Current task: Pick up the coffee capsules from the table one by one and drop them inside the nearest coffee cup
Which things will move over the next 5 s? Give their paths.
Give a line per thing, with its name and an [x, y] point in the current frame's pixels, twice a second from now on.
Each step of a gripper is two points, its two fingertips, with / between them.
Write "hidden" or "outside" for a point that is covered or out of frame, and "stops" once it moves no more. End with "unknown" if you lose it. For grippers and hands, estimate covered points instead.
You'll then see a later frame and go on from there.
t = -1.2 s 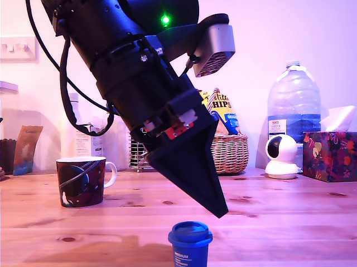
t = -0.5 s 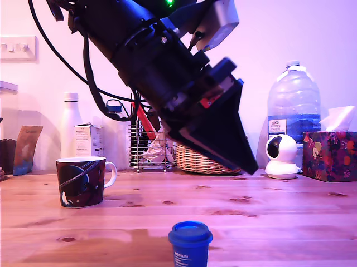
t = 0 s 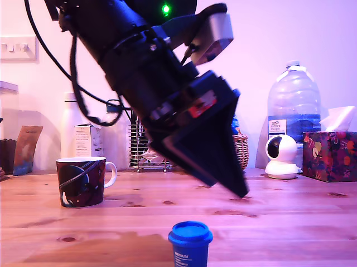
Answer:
blue coffee capsule: [190, 250] [190, 250] [190, 250] [190, 250] [190, 250] [190, 250] [190, 250] [191, 251] [191, 251] [172, 199] [127, 144]
gripper: [210, 190]/[240, 199] [199, 184]/[227, 191] [177, 198]/[201, 212] [175, 211]/[199, 230] [182, 222]/[209, 241] [186, 246]/outside [188, 241]/[216, 266] [192, 245]/[210, 260] [193, 246]/[208, 259] [178, 190]/[191, 194] [127, 113]/[138, 107]

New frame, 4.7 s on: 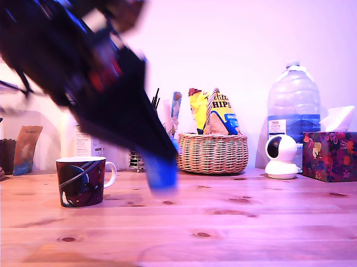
blue coffee capsule: [160, 165] [105, 130] [72, 117] [47, 114] [59, 115] [76, 117] [71, 146] [74, 150] [75, 150] hidden hidden
gripper: [157, 158]/[169, 157] [104, 115]/[116, 112] [53, 114]/[69, 114] [39, 103]/[56, 102] [59, 106]/[74, 104] [71, 116]/[86, 115] [68, 150]/[83, 149] [71, 151]/[86, 148] [72, 150]/[89, 147] [69, 146]/[96, 141] [71, 61]/[81, 58]

